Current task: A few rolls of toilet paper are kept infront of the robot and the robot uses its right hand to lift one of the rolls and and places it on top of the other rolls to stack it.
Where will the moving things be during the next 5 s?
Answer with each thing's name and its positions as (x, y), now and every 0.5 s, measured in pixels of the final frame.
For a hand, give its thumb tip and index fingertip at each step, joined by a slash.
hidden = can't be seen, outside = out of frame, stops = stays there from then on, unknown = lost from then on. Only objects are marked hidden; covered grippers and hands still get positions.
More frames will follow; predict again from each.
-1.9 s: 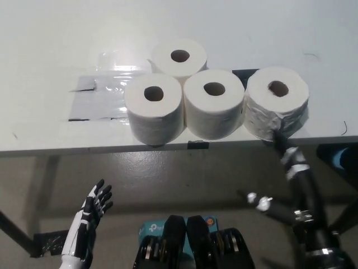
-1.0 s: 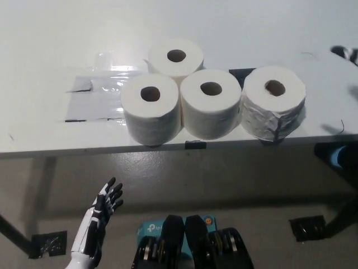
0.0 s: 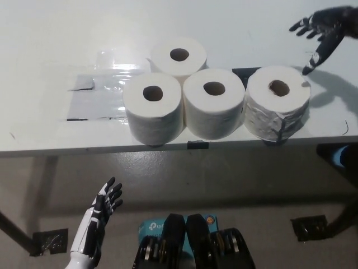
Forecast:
wrinkled toilet paper roll: (277, 104) (277, 104) (277, 104) (277, 104) (277, 104) (277, 104) (277, 104) (277, 104) (276, 103) (285, 97) (306, 96)
left robot hand: (101, 196)/(113, 179) (101, 195)/(113, 178) (101, 194)/(114, 177) (100, 196)/(113, 178) (100, 198)/(112, 180) (100, 197)/(113, 179) (100, 197)/(113, 179) (100, 198)/(114, 180) (100, 199)/(113, 180) (95, 198)/(109, 179) (91, 198)/(105, 179)
right robot hand: (304, 73)/(290, 30) (297, 77)/(282, 36) (286, 85)/(274, 47) (284, 83)/(268, 52) (285, 83)/(269, 48) (283, 89)/(268, 52) (281, 94)/(265, 59) (279, 95)/(267, 61) (277, 94)/(269, 69) (291, 89)/(290, 69) (325, 96)/(327, 82)

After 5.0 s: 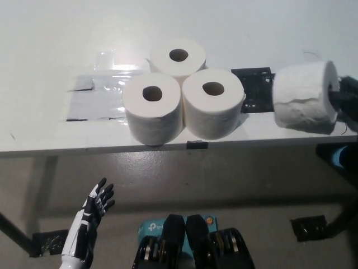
wrinkled toilet paper roll: (306, 96) (327, 87) (319, 40) (283, 21) (249, 21) (232, 25) (226, 32) (217, 42) (209, 47) (207, 50) (197, 55)
left robot hand: (91, 198)/(105, 179) (89, 197)/(102, 179) (88, 197)/(101, 179) (88, 197)/(101, 179) (88, 197)/(101, 179) (88, 196)/(102, 178) (89, 195)/(102, 176) (90, 193)/(103, 173) (91, 189)/(105, 170) stops
right robot hand: (325, 96)/(327, 82) (346, 104)/(350, 88) (333, 61)/(341, 48) (301, 37)/(304, 25) (271, 33)/(272, 21) (256, 33)/(256, 21) (248, 31)/(245, 20) (238, 36)/(234, 24) (226, 40)/(224, 26) (220, 38)/(217, 21) (203, 42)/(201, 16)

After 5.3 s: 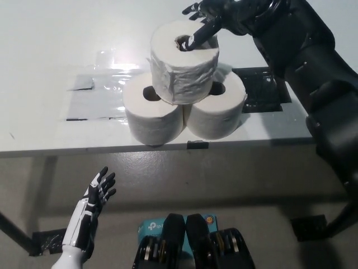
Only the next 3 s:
left robot hand: (93, 187)/(106, 168) (97, 186)/(106, 166) (92, 185)/(106, 166) (94, 173)/(108, 155) (98, 160)/(111, 144) (95, 158)/(108, 143) (89, 192)/(102, 177)
right robot hand: (182, 48)/(183, 12) (172, 33)/(176, 0) outside (279, 12)/(296, 0) (313, 63)/(333, 30) (302, 147)/(342, 73) (239, 207)/(270, 142)

